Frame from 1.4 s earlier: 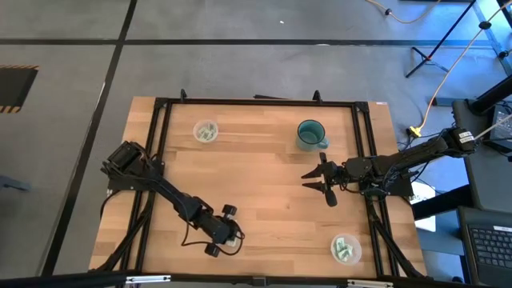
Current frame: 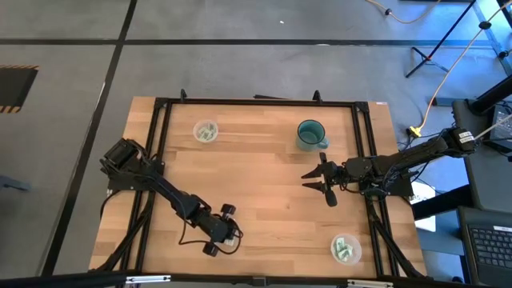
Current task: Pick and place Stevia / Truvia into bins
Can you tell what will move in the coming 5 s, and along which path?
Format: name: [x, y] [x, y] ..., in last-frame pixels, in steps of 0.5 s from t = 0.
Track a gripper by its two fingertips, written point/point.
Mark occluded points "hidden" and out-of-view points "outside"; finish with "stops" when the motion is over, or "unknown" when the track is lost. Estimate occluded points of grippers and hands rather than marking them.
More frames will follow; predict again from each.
white and green sweetener packet: [230, 241] [230, 241] [230, 239] hidden hidden hidden hidden hidden [206, 131] stops
robot's left gripper: [234, 236]/[233, 239] [234, 235]/[232, 238] [232, 236]/[232, 236] [228, 196]/[228, 196] [210, 135]/[210, 135] [209, 129]/[209, 129] [207, 131]/[208, 131] [207, 124]/[209, 127] [204, 133]/[205, 136] [204, 156]/[204, 159] [206, 167]/[206, 170]
robot's right gripper: [302, 185]/[301, 178] [302, 185]/[301, 178] [302, 185]/[301, 178] [302, 185]/[301, 178] [302, 185]/[301, 178] [302, 185]/[301, 178] [302, 185]/[301, 178] [302, 185]/[301, 178] [309, 180]/[308, 173] [314, 179]/[313, 172] [315, 180]/[313, 174]

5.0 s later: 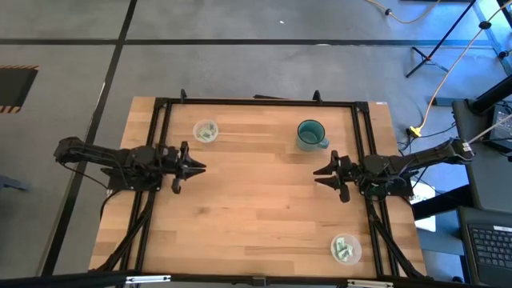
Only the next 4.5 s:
robot's left gripper: [206, 167]/[206, 170] [205, 158]/[205, 161] [200, 152]/[201, 155] [199, 147]/[200, 150] stops
robot's right gripper: [315, 180]/[313, 174] [316, 165]/[316, 159] [321, 157]/[322, 150] stops

